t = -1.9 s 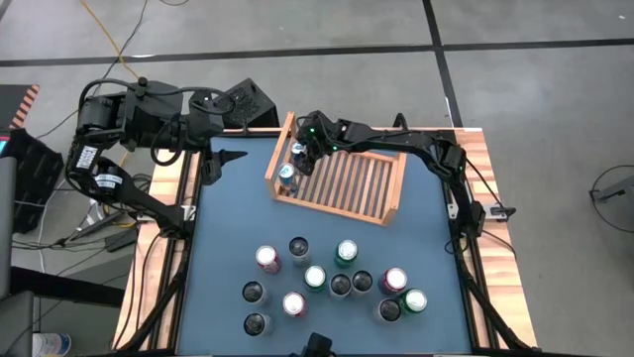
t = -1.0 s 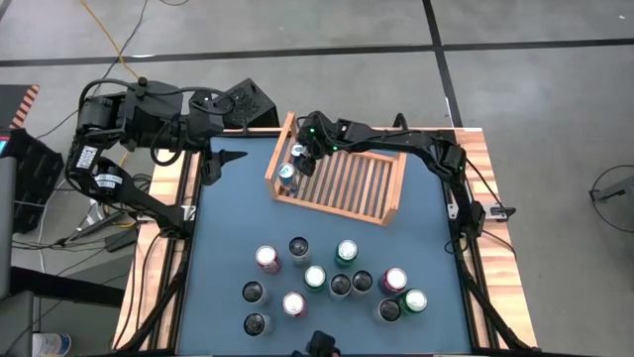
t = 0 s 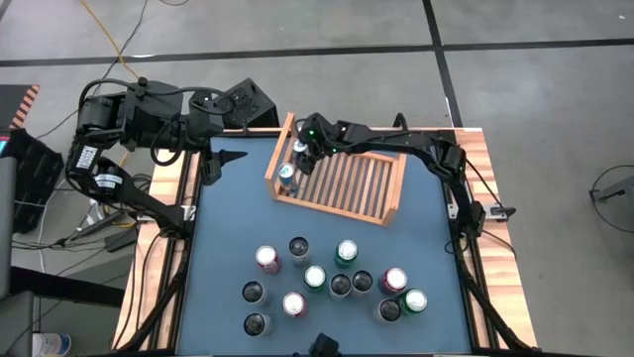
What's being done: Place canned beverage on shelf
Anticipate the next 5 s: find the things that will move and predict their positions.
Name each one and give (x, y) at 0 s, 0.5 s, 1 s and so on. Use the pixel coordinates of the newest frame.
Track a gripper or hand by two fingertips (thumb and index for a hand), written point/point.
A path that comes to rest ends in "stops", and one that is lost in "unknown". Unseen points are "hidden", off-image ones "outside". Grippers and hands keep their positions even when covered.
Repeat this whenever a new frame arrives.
robot's left gripper: (244, 128)/(248, 153) (244, 128)/(248, 153) (256, 145)/(254, 170) stops
robot's right gripper: (297, 158)/(307, 145) (303, 162)/(312, 149) (297, 183)/(302, 166) (284, 189)/(288, 173) (280, 189)/(280, 188) (279, 194)/(279, 194) (281, 184)/(281, 184) (284, 176)/(284, 176) (287, 173)/(287, 173) (285, 176)/(285, 176) (306, 156)/(306, 156)

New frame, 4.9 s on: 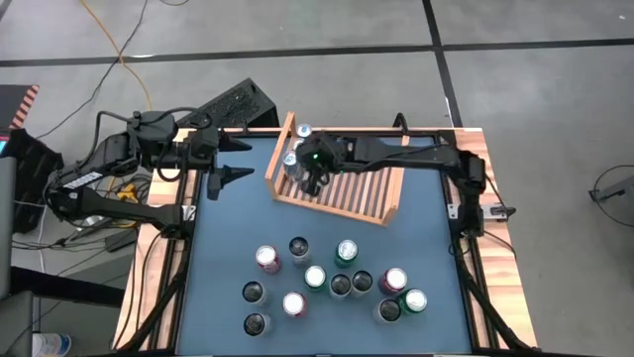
robot's left gripper: (253, 147)/(255, 168) (253, 146)/(255, 167) (252, 145)/(255, 166) (251, 145)/(254, 166) (251, 143)/(254, 164) (250, 142)/(254, 163) (250, 142)/(254, 163) (252, 147)/(255, 167) (253, 156)/(253, 177) stops
robot's right gripper: (302, 162)/(302, 162) (307, 156)/(307, 156) (302, 151)/(302, 151) (315, 145)/(315, 145) (315, 136)/(315, 136) (308, 142)/(308, 142) (319, 140)/(319, 140) (343, 201)/(346, 191) (345, 245)/(350, 225) (345, 258)/(348, 235) (342, 264)/(345, 240)

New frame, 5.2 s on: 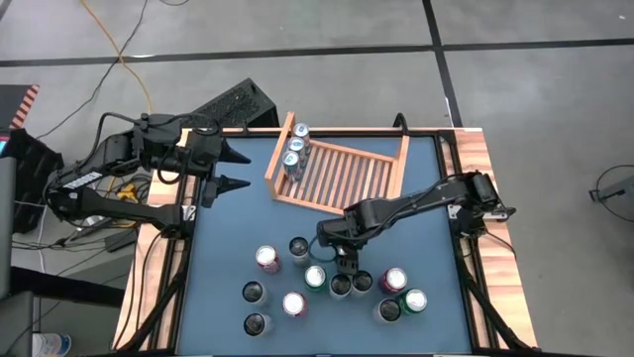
green can: (346, 254) (345, 250) (340, 227) (332, 198) (329, 184) (325, 174) (320, 181) (317, 184) stops
robot's left gripper: (252, 162)/(251, 182) (252, 163)/(251, 183) (254, 166)/(252, 187) (277, 165)/(272, 184) (273, 166)/(269, 183) (273, 164)/(270, 182) (274, 165)/(271, 183) (274, 165)/(271, 182) (275, 165)/(272, 182) (290, 164)/(287, 182) (314, 173)/(308, 190)
robot's right gripper: (342, 262)/(346, 240) (345, 256)/(349, 238) (340, 235)/(345, 218) (337, 197)/(343, 180) (327, 184)/(331, 167) (326, 177)/(331, 162) (320, 183)/(325, 168) (318, 189)/(322, 174) (313, 191)/(319, 171) (321, 168)/(327, 146) (353, 150)/(363, 126)

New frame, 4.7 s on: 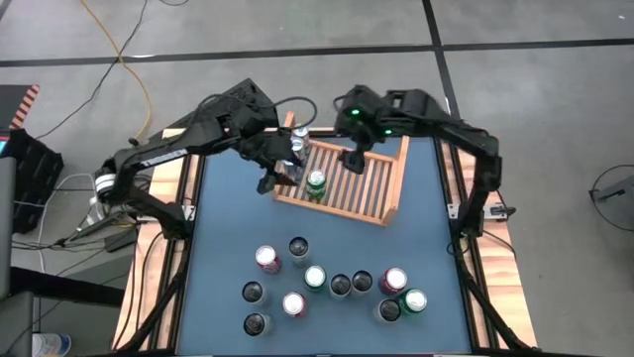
robot's left gripper: (304, 165)/(299, 183) (319, 173)/(314, 191) (319, 170)/(314, 191) (323, 170)/(316, 189) (324, 173)/(318, 192) (323, 174)/(317, 193) (328, 165)/(323, 185) (325, 168)/(324, 187) (324, 171)/(323, 190) (327, 161)/(330, 181) (322, 160)/(332, 177)
robot's right gripper: (338, 159)/(345, 135) (357, 149)/(367, 125) (361, 153)/(370, 129) (362, 158)/(370, 133) (365, 161)/(373, 136) (365, 161)/(373, 136) (365, 162)/(373, 137) (368, 164)/(375, 138) stops

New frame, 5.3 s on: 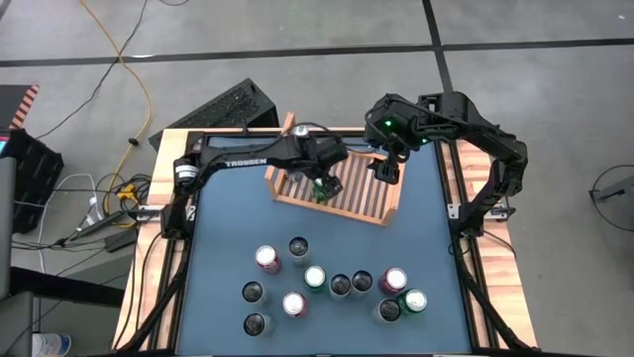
green can: (321, 186) (322, 187) (320, 186) (322, 185) (319, 174) (318, 170) stops
human hand: outside outside outside outside (318, 355)/(289, 355) (318, 354)/(290, 353) (317, 353)/(290, 352) (317, 351)/(284, 354) (314, 352)/(276, 355) outside outside
robot's left gripper: (322, 166)/(334, 182) (321, 174)/(332, 190) (322, 180)/(325, 197) (328, 172)/(324, 189) (330, 164)/(319, 179) (327, 163)/(314, 176) (323, 162)/(311, 174) (327, 159)/(314, 175) (326, 150)/(317, 169) (313, 170)/(312, 174) (319, 181)/(319, 181)

